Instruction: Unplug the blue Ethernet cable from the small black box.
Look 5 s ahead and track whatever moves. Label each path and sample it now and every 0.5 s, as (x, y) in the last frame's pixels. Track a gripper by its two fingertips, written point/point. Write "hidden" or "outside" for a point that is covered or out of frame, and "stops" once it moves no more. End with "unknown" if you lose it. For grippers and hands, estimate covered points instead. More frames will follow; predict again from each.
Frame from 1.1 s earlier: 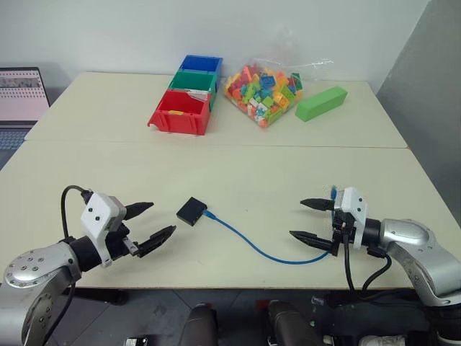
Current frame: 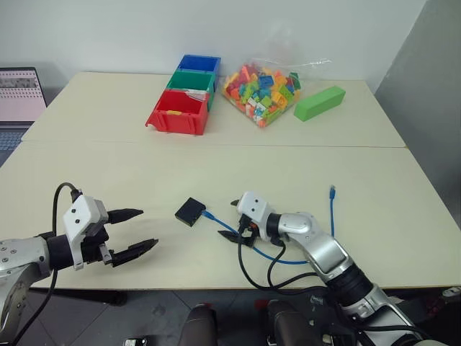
small black box: (190, 211) (214, 211) (244, 210) (258, 211) (256, 211) (254, 212) (237, 205) (220, 197) (220, 201) (220, 206) (220, 209)
blue Ethernet cable: (285, 237) (304, 233) (328, 228) (338, 226) (337, 225) (337, 225) (328, 214) (318, 204) (318, 206) (317, 208) (317, 210)
left gripper: (143, 212)/(158, 240) (159, 209)/(173, 237) (178, 204)/(190, 234) (195, 204)/(205, 233) (198, 207)/(208, 236) (197, 205)/(207, 232) (211, 201)/(215, 217) (225, 196)/(223, 201) (224, 200)/(222, 204) (222, 204)/(221, 208) (221, 209)/(220, 211)
right gripper: (230, 203)/(218, 231) (248, 209)/(239, 228) (275, 215)/(271, 222) (288, 217)/(284, 226) (277, 210)/(271, 224) (268, 210)/(265, 216) (251, 198)/(250, 204) (234, 185)/(235, 192) (237, 186)/(237, 203) (240, 189)/(240, 213) (242, 195)/(238, 213)

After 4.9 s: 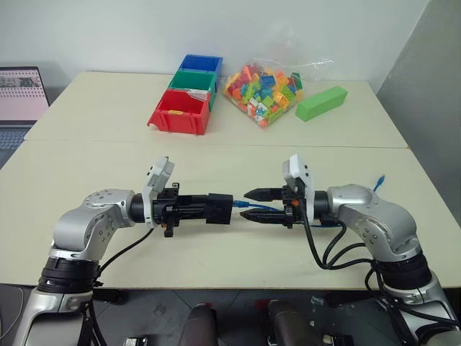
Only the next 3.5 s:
small black box: (220, 209) (221, 209) (221, 209) (221, 211) (207, 210) (204, 201) (191, 182) (150, 159)
blue Ethernet cable: (317, 210) (318, 210) (318, 210) (318, 212) (323, 217) (332, 205) (338, 199) (339, 199)
left gripper: (221, 209)/(220, 211) (223, 209)/(221, 211) (223, 209)/(221, 211) (223, 211)/(221, 213) (209, 210)/(207, 212) (207, 200)/(205, 200) (193, 181)/(192, 179) (146, 154)/(155, 158)
right gripper: (243, 195)/(240, 213) (235, 196)/(231, 213) (236, 197)/(233, 213) (236, 204)/(235, 209) (249, 210)/(249, 214) (271, 173)/(269, 177) (282, 143)/(271, 149) (252, 157)/(239, 182)

